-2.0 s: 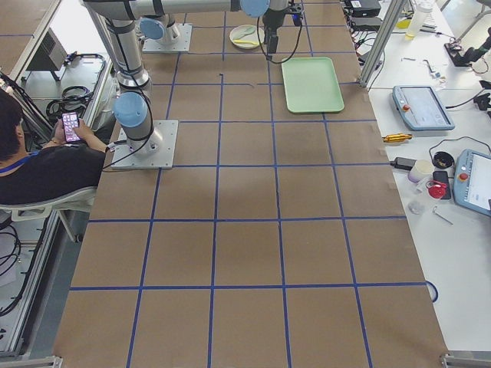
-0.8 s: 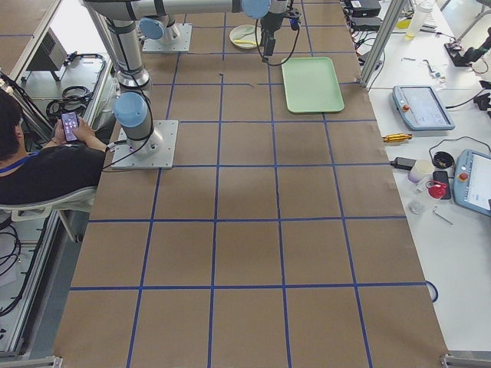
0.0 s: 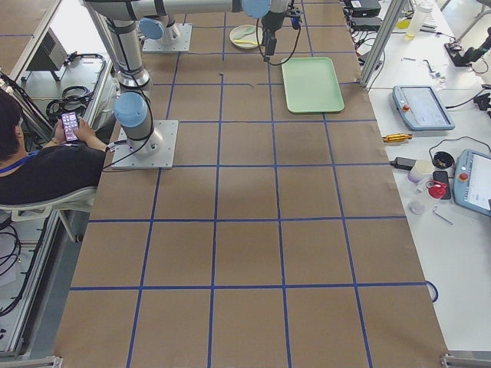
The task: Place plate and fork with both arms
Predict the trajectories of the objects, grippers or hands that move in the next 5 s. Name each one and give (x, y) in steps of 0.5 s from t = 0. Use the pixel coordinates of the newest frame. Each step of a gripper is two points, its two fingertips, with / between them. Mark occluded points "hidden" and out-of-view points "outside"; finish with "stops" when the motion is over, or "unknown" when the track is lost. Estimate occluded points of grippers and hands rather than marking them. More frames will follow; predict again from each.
cream round plate: (246, 37) (246, 37) (246, 37) (246, 37) (246, 37) (246, 37) (246, 37) (247, 36) (254, 33) (271, 28) (291, 42)
yellow plastic fork: (245, 41) (245, 41) (245, 41) (245, 41) (245, 41) (245, 41) (245, 41) (246, 40) (253, 38) (270, 33) (288, 48)
robot's left gripper: outside/(265, 6) outside/(265, 5) outside/(262, 6) (249, 2)/(254, 12) (240, 12)/(245, 20) (235, 19)/(238, 25) (234, 22)/(237, 27) (236, 25)/(237, 26) (247, 16)/(247, 16) (262, 9)/(262, 9) (286, 30)/(286, 30)

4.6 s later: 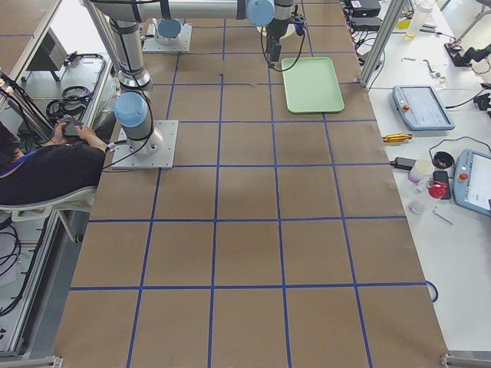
cream round plate: (276, 27) (296, 48) (314, 68) (312, 77) stops
yellow plastic fork: (275, 32) (294, 54) (311, 74) (309, 84) stops
pale green spoon: hidden hidden (312, 64) (311, 74) (310, 74) (309, 75) (309, 75) (309, 75) hidden hidden hidden
robot's left gripper: (267, 14)/(268, 15) (292, 36)/(292, 36) (302, 56)/(302, 56) (302, 65)/(302, 65) (300, 63)/(303, 65) (297, 35)/(301, 43) (288, 22)/(289, 31) (285, 22)/(286, 32) stops
robot's right gripper: (268, 53)/(270, 67) (269, 54)/(271, 68) (269, 56)/(271, 70) (270, 57)/(272, 71) (281, 59)/(283, 73) (306, 68)/(305, 82) (320, 70)/(317, 83) (322, 75)/(318, 83) (316, 77)/(312, 85) (313, 79)/(309, 86) (310, 83)/(307, 88)

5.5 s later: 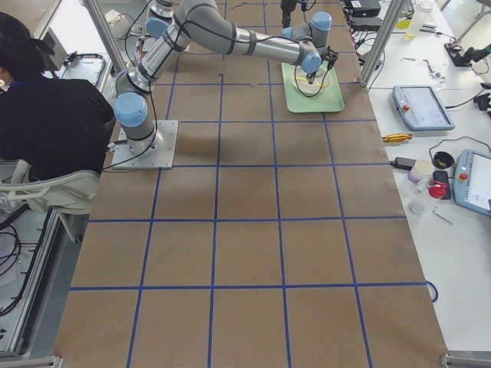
yellow plastic fork: (308, 85) (310, 83) (310, 91) (310, 99) stops
robot's left gripper: (283, 22)/(284, 33) (284, 20)/(284, 30) (283, 20)/(284, 30) (282, 20)/(283, 31) (282, 13)/(282, 24) outside/(273, 9) outside/(267, 3) outside/(260, 3) outside/(256, 1) stops
robot's right gripper: (311, 81)/(310, 83) (314, 75)/(314, 77) (309, 92)/(310, 95) (310, 98)/(311, 101) (309, 90)/(312, 103) (290, 72)/(293, 86) (273, 52)/(276, 67) (270, 46)/(272, 61) stops

